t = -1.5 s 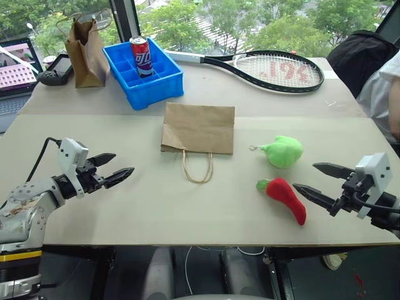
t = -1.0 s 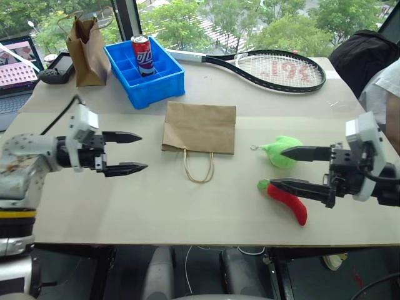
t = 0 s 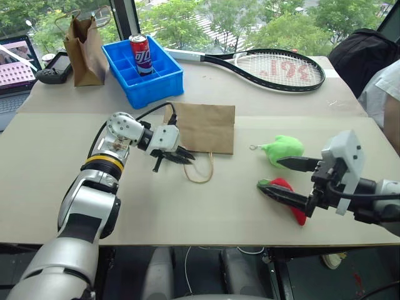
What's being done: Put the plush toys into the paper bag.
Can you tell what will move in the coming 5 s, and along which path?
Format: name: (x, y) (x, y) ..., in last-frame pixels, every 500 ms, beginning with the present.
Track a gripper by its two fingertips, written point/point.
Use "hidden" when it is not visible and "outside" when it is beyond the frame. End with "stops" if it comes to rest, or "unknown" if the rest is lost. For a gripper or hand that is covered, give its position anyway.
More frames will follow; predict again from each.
brown paper bag: (199, 129) (200, 136) (201, 144) (206, 141) (200, 128) (197, 129) (199, 130) (201, 132) (202, 134) (201, 130) (197, 127)
red chili pepper plush: (285, 197) (285, 197) (285, 197) hidden hidden (285, 197) (290, 194) (308, 165) (311, 93) (348, 58) (339, 66)
left gripper: (195, 159)/(193, 164) (207, 140)/(206, 143) (218, 121)/(219, 123) (208, 68)/(210, 70) (210, 47)/(211, 49) (210, 75)/(211, 77) (216, 83)/(217, 85) (218, 77)/(220, 79) (222, 76)/(223, 78) (208, 58)/(209, 60) (222, 73)/(223, 75)
right gripper: (276, 161)/(257, 186) (243, 157)/(233, 171) (209, 153)/(209, 156) (204, 161)/(203, 164) (208, 157)/(207, 160) (226, 149)/(222, 155) (292, 180)/(276, 195) (309, 168)/(305, 172) (310, 95)/(306, 100) (350, 61)/(346, 67) (341, 70)/(336, 76)

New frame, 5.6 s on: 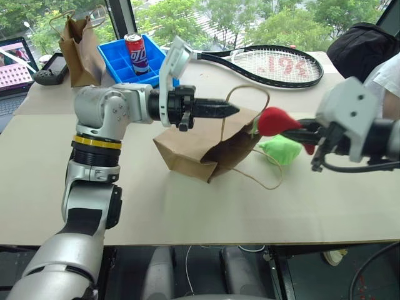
brown paper bag: (206, 144) (204, 134) (191, 141) (188, 144) (180, 134) (181, 137) (184, 142) (180, 141) (177, 141) (184, 139) (193, 137)
red chili pepper plush: (283, 126) (248, 154) hidden (209, 155) (195, 146) (196, 146) hidden hidden hidden hidden hidden
green plush keychain toy: (283, 151) hidden (283, 151) (283, 151) (279, 151) (257, 151) (211, 151) hidden (193, 149) (194, 140) (196, 129)
left gripper: (238, 109)/(239, 111) (249, 85)/(251, 87) (249, 97)/(250, 99) (209, 122)/(211, 124) (214, 111)/(216, 112) (217, 100)/(218, 101) (227, 92)/(229, 94) (220, 101)/(221, 103) (208, 109)/(209, 111) (203, 95)/(204, 96) (195, 76)/(197, 78)
right gripper: (283, 127)/(279, 132) (241, 151)/(238, 158) (195, 137)/(189, 152) (236, 142)/(220, 160) (288, 139)/(274, 152) (259, 145)/(256, 149) (203, 144)/(201, 149) (209, 144)/(202, 156) (250, 150)/(234, 173) (241, 140)/(231, 156) (238, 117)/(232, 125)

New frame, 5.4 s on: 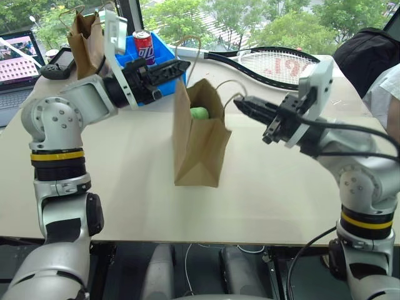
brown paper bag: (199, 135) (199, 131) (201, 129) (200, 136) (198, 139) (198, 138) (198, 137) (206, 139) (223, 144) (218, 164) (215, 167)
green plush keychain toy: (198, 120) (202, 114) hidden (202, 127) (201, 127) (201, 126) (202, 124) (202, 122) hidden (224, 158) (220, 158)
left gripper: (189, 62)/(191, 63) (185, 50)/(186, 52) (176, 39)/(181, 44) (159, 59)/(170, 68) (153, 89)/(164, 107) (171, 135)/(182, 156) (179, 133)/(194, 149) (187, 131)/(198, 139) (194, 129)/(198, 132) (186, 141)/(190, 151) (154, 125)/(154, 149)
right gripper: (236, 98)/(233, 101) (238, 74)/(236, 76) (243, 66)/(237, 77) (254, 79)/(242, 102) (257, 101)/(249, 122) (229, 148)/(228, 149) (204, 151)/(203, 153) (213, 158)/(212, 160) (263, 174)/(262, 176) (295, 179)/(294, 181) (303, 170)/(302, 171)

